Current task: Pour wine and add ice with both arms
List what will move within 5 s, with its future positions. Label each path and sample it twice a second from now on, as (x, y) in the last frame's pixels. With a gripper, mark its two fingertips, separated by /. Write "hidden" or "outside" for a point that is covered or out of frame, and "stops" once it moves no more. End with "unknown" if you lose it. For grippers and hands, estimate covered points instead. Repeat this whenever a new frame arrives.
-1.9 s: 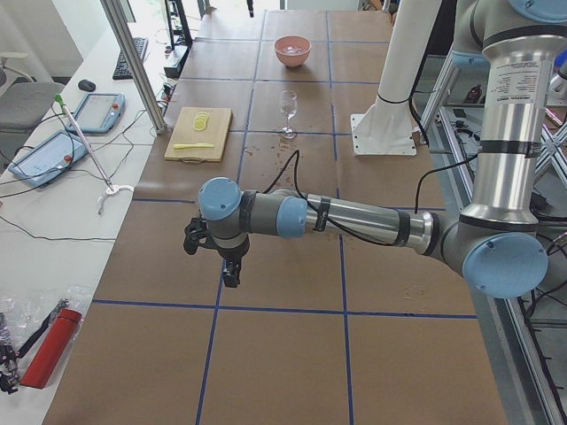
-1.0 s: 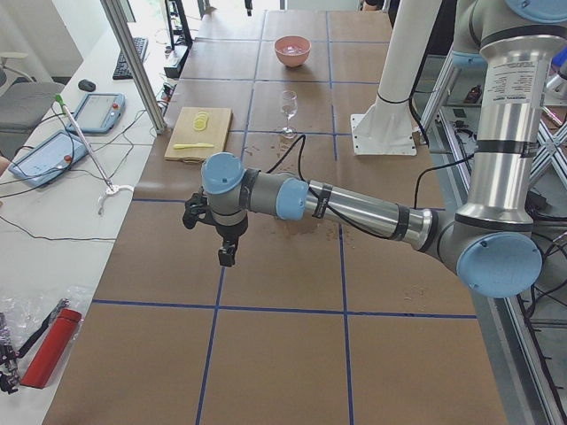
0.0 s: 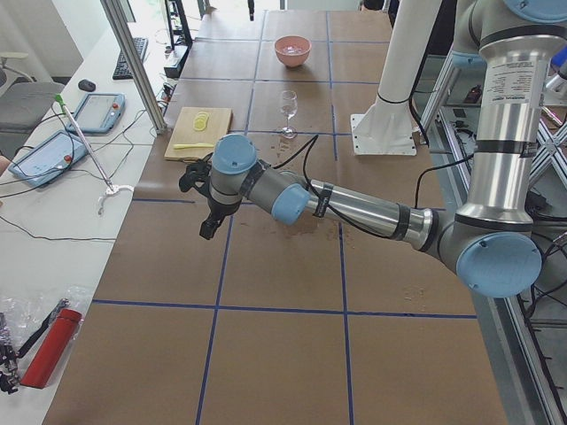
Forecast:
robot's left gripper: (211, 235)/(229, 211) (219, 203)/(238, 183) (243, 210)/(261, 190) (268, 217)/(284, 197) (285, 214)/(300, 195) (293, 213)/(303, 192) (294, 218)/(301, 197) (290, 217)/(296, 196) (287, 215)/(294, 195) stops

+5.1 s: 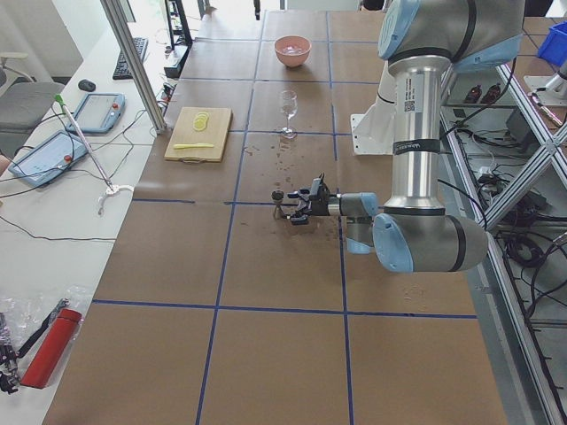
steel jigger: (278, 205) (278, 205) (278, 204) (273, 194) (268, 184) (264, 173) (264, 137) (267, 103) (270, 96) (273, 90) (278, 88)
robot's left gripper: (282, 215)/(288, 197) (276, 218)/(282, 199) (273, 214)/(278, 198) (270, 213)/(274, 200) (267, 203)/(269, 199) (258, 179)/(259, 175) (254, 142)/(257, 139) (260, 108)/(263, 106) (264, 101)/(267, 99) (266, 95)/(269, 93) (269, 93)/(272, 92)

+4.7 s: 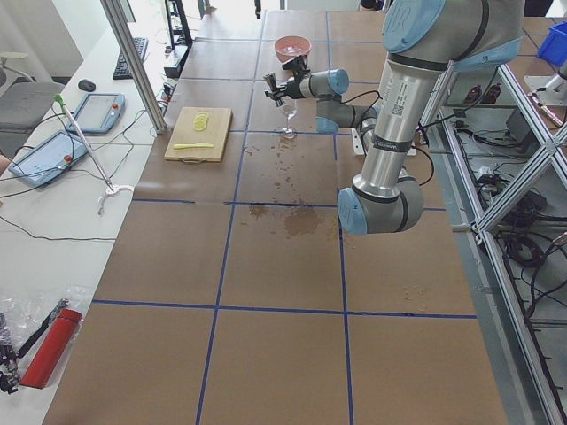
steel jigger: (274, 88) (281, 88) (287, 89) (293, 90) (293, 90) (294, 91) (294, 92) (293, 93) (292, 95) (290, 92) (288, 98)
robot's left gripper: (267, 95)/(270, 93) (272, 94)/(275, 93) (281, 95)/(284, 94) (285, 96)/(288, 95) (287, 99)/(290, 99) (287, 100)/(290, 101) (287, 102)/(290, 103) (287, 103)/(290, 104) (286, 104)/(290, 106) (285, 103)/(288, 105) (281, 99)/(284, 100)

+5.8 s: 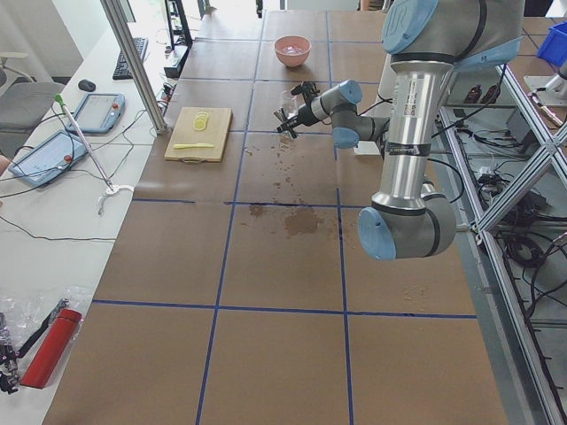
steel jigger: (286, 122) (283, 152) (279, 182) (276, 212) (277, 213) (278, 214) (279, 215) (280, 215) stops
robot's left gripper: (278, 131)/(281, 130) (276, 174)/(278, 171) (270, 204)/(272, 200) (266, 220)/(267, 216) (265, 220)/(266, 216) (267, 220)/(268, 215) (268, 220)/(270, 213) (268, 220)/(270, 212) (271, 218)/(273, 211) (275, 218)/(277, 211) (276, 221)/(280, 210)

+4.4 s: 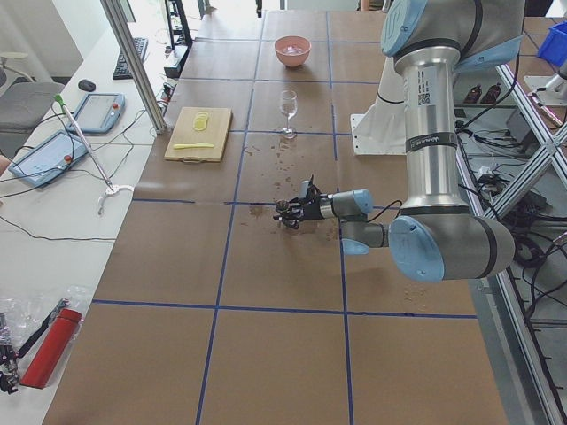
robot's left gripper: (274, 218)/(276, 211) (276, 220)/(278, 211) (279, 222)/(285, 204) (288, 229)/(296, 210) (296, 239)/(306, 221) (288, 256)/(299, 236) (274, 248)/(285, 224) (266, 246)/(275, 220) stops
robot's right gripper: (260, 18)/(259, 14) (260, 18)/(259, 14) (260, 18)/(259, 14) (261, 18)/(259, 14) (262, 16)/(260, 13) (266, 15)/(266, 11) (277, 28)/(278, 24) (285, 44)/(287, 39) (288, 51)/(290, 46) stops

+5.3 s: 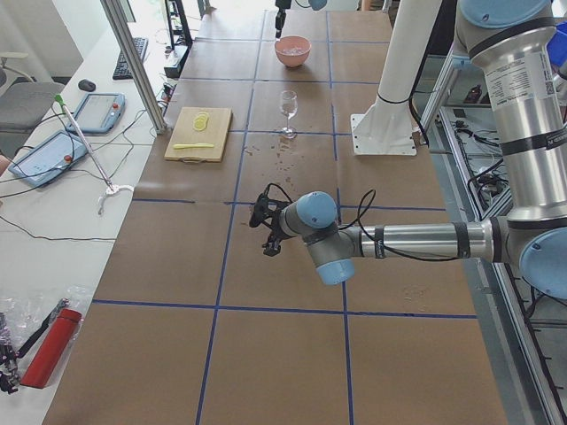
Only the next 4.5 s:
clear ice cube: (277, 39) (281, 62) (285, 84) (289, 89) (289, 90) (289, 92) (288, 107) (288, 112) stops
robot's left gripper: (265, 246)/(274, 220) (265, 247)/(274, 220) (265, 247)/(274, 220) (266, 247)/(275, 220) (266, 247)/(275, 220) (266, 246)/(275, 220) (266, 248)/(275, 221) (260, 257)/(270, 231) (234, 272)/(247, 246) (210, 272)/(225, 245)
robot's right gripper: (279, 39)/(280, 38) (271, 52)/(274, 53) (284, 83)/(287, 83) (289, 89)/(292, 89) (289, 90)/(292, 90) (288, 90)/(294, 90) (278, 72)/(285, 71) (263, 44)/(271, 40) (254, 20)/(258, 13) (255, 5)/outside

